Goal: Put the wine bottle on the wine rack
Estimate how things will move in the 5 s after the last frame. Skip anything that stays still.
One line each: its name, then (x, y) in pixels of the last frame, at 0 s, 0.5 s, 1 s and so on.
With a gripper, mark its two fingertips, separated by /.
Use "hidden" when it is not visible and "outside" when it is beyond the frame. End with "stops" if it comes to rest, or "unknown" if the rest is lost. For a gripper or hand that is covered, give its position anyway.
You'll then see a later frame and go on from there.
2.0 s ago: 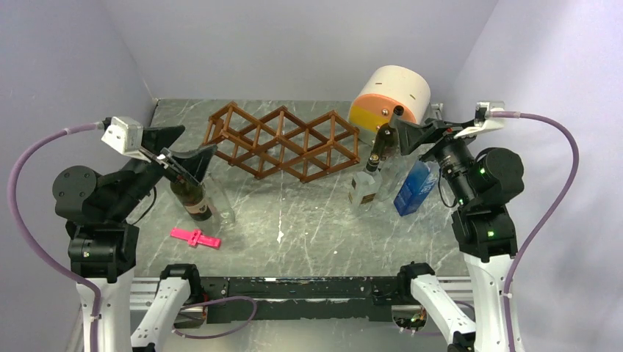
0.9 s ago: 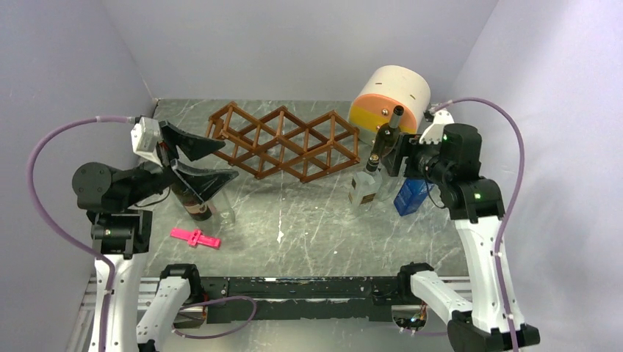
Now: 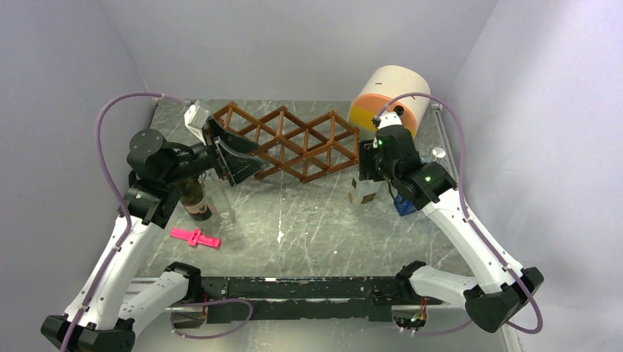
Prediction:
square clear bottle with black cap: (365, 185) (365, 185) (361, 189) (353, 185) (347, 180) (346, 180) (346, 181) (341, 175) stops
robot's left gripper: (259, 145)/(268, 162) (271, 151)/(281, 167) (294, 160)/(304, 181) (324, 177)/(339, 202) (331, 179)/(348, 203) (329, 175)/(346, 199) (337, 180)/(348, 199) (331, 170)/(338, 191) (336, 149)/(336, 170) stops
robot's right gripper: (360, 166)/(379, 163) (365, 165)/(378, 163) (364, 166)/(373, 165) (358, 168)/(366, 165) (354, 161)/(362, 160) (356, 160)/(364, 159) (359, 163)/(368, 162) (363, 148)/(387, 145) (344, 156)/(368, 148) (336, 177)/(359, 168) (332, 177)/(351, 170)

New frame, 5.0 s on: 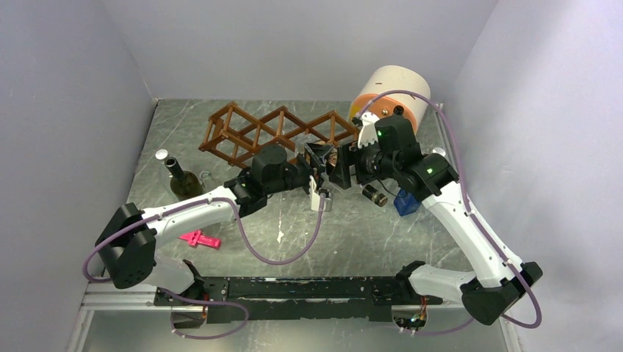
square clear bottle with black cap: (341, 170) (341, 171) (342, 174) (339, 183) (335, 177) (332, 171) (327, 171) (322, 170) (318, 166) (315, 161) (314, 160)
robot's left gripper: (334, 149)/(332, 168) (331, 138)/(333, 166) (288, 121)/(310, 150) (266, 111)/(295, 133) (266, 143)/(292, 163) (270, 150)/(295, 169) (274, 150)/(299, 167) stops
robot's right gripper: (331, 177)/(352, 170) (335, 174)/(354, 167) (341, 177)/(360, 170) (336, 199)/(353, 192) (331, 188)/(350, 184) (326, 183)/(345, 180) (321, 183)/(338, 183) (318, 179)/(334, 180) (311, 172)/(325, 174) (306, 166)/(320, 169) (304, 164)/(319, 167)

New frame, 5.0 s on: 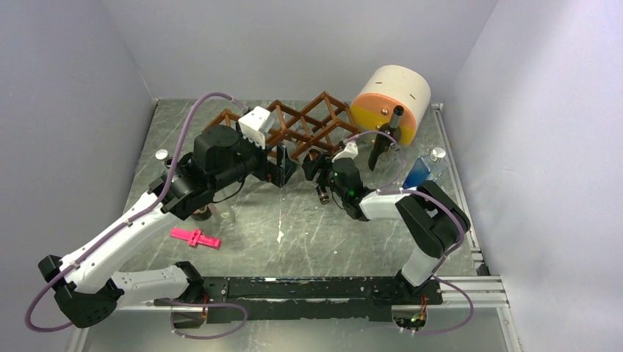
square clear bottle with black cap: (313, 160) (315, 159) (314, 157) (312, 154) (310, 151) (307, 150) (306, 151) (306, 151) (306, 148) stops
robot's left gripper: (273, 149)/(299, 165) (269, 148)/(296, 163) (268, 147)/(295, 162) (267, 147)/(294, 162) (265, 147)/(292, 162) (264, 147)/(291, 162) (261, 146)/(289, 161) (260, 149)/(288, 163) (262, 149)/(289, 164) (261, 149)/(289, 163) (254, 146)/(283, 160)
robot's right gripper: (304, 164)/(320, 167) (309, 166)/(325, 167) (307, 165)/(325, 164) (303, 162)/(321, 160) (300, 157)/(317, 156) (299, 152)/(321, 153) (300, 146)/(324, 146) (306, 173)/(325, 171) (307, 176)/(314, 175) (303, 169)/(310, 169) (297, 161)/(316, 161)

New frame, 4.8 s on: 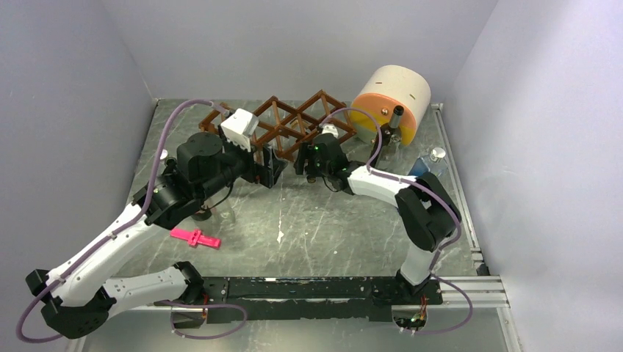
slim clear glass bottle: (220, 202) (220, 202) (220, 202) (220, 202) (227, 213) (267, 203) (286, 191) (293, 194) (294, 191) (297, 187) (303, 180)
robot's left gripper: (258, 148)/(286, 162) (228, 132)/(261, 146) (151, 114)/(192, 121) (145, 118)/(186, 124) (151, 121)/(190, 127) (197, 134)/(234, 145) (256, 165)/(281, 186) (286, 187)/(303, 209) (296, 180)/(313, 201) (294, 177)/(307, 192) (290, 174)/(301, 190)
robot's right gripper: (295, 165)/(314, 165) (281, 162)/(300, 158) (218, 180)/(233, 165) (198, 189)/(209, 175) (212, 186)/(217, 180) (259, 171)/(265, 165) (297, 163)/(304, 159) (305, 164)/(312, 161) (304, 156)/(312, 155) (309, 154)/(317, 154) (305, 155)/(334, 152)

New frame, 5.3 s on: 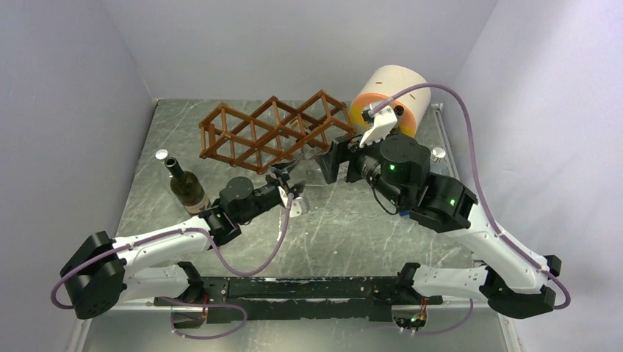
slim clear glass bottle: (307, 176) (308, 183) (306, 189) (306, 190) (306, 186) (301, 172) (293, 179) (279, 182) (270, 178) (263, 168) (258, 158)
robot's left gripper: (300, 163)/(307, 180) (301, 167)/(304, 184) (301, 173)/(303, 190) (300, 173)/(302, 190) (296, 166)/(302, 192) (268, 154)/(288, 183) (252, 104)/(287, 122) (235, 122)/(267, 130) (228, 130)/(260, 138) stops
robot's right gripper: (317, 155)/(347, 146) (309, 183)/(334, 168) (303, 195)/(322, 181) (305, 201)/(323, 187) (307, 199)/(323, 188) (305, 183)/(323, 175) (294, 193)/(311, 187) (278, 197)/(294, 192) (268, 192)/(284, 189) (258, 183)/(274, 182) (254, 171)/(270, 172)

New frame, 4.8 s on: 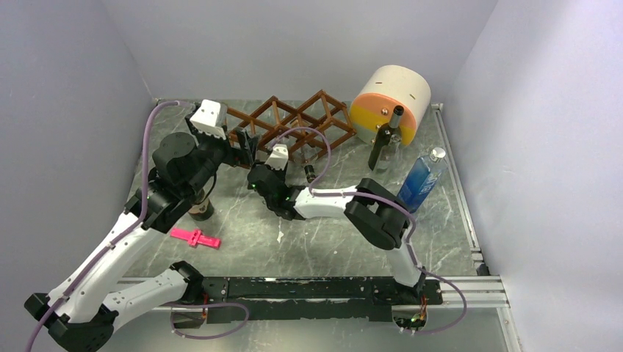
robot's right gripper: (253, 173)/(269, 174) (253, 164)/(268, 166) (249, 163)/(268, 165) (251, 161)/(275, 163) (264, 155)/(288, 156) (325, 120)/(353, 125) (379, 125)/(401, 134) (389, 137)/(410, 146) (388, 139)/(401, 143) (387, 136)/(401, 138) (386, 137)/(396, 138)

